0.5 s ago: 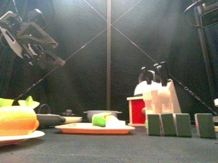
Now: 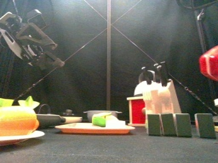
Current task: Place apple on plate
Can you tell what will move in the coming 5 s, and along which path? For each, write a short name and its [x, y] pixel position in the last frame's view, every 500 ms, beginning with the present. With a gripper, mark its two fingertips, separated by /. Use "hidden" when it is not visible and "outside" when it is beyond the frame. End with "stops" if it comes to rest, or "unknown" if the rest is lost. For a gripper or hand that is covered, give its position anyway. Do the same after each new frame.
red toy apple piece: [214, 63] [170, 74] [127, 85] [83, 96] [82, 108] [82, 113] [79, 117] [77, 117] stops
right gripper: outside outside outside [80, 96]/[98, 98] [79, 110]/[96, 110] [79, 115]/[96, 114] [76, 116]/[95, 118] [74, 113]/[93, 117] [72, 113]/[92, 118] [72, 113]/[93, 119] [76, 115]/[98, 120]

